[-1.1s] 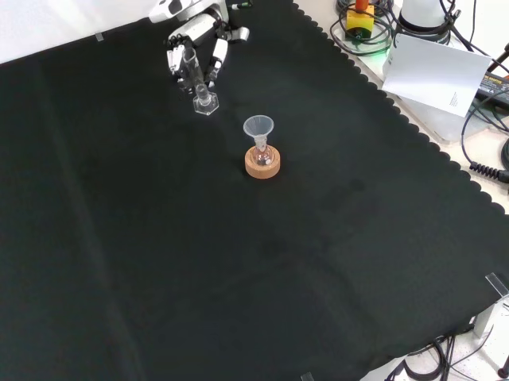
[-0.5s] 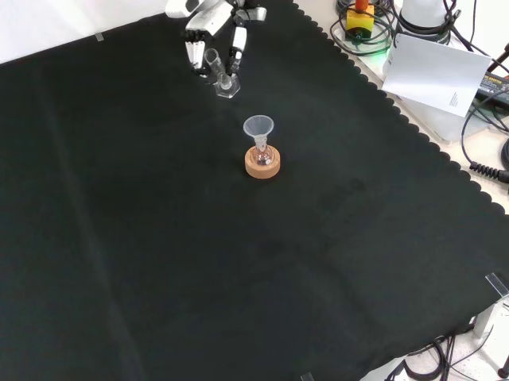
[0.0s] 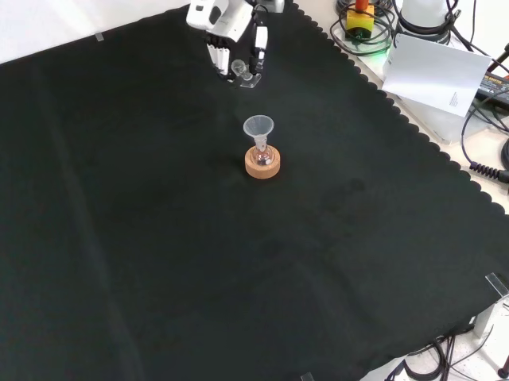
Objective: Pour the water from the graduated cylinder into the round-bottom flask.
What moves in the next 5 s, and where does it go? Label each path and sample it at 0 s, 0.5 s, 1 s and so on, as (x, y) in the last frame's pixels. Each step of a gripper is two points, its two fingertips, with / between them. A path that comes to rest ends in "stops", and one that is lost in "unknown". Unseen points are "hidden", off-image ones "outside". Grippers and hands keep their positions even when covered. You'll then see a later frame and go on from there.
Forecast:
clear graduated cylinder: (246, 74) (253, 77) (261, 80) (261, 86) stops
white two-finger gripper: (235, 80)/(254, 75) (243, 86)/(263, 79) (251, 91)/(271, 82) (250, 97)/(271, 85) (249, 98)/(270, 86) (249, 99)/(270, 86) (250, 100)/(270, 85) (250, 99)/(270, 84) stops

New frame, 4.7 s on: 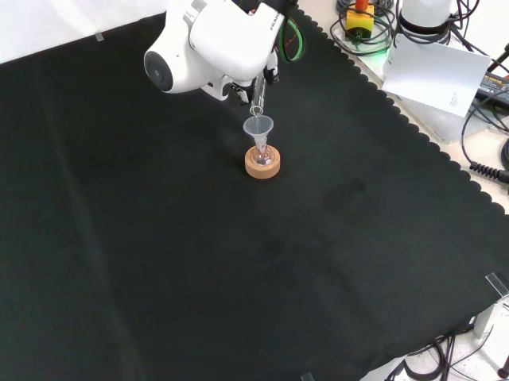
clear graduated cylinder: (259, 87) (259, 87) (260, 87) (262, 87) (263, 87) (263, 87) (263, 87) (262, 86) (256, 78) (249, 66) (245, 60)
white two-finger gripper: (249, 96)/(269, 82) (249, 95)/(269, 81) (250, 95)/(270, 81) (251, 94)/(271, 80) (253, 93)/(272, 79) (253, 94)/(273, 80) (252, 95)/(273, 81) (251, 95)/(272, 81) (244, 89)/(266, 76) (237, 77)/(260, 67) (233, 71)/(255, 64)

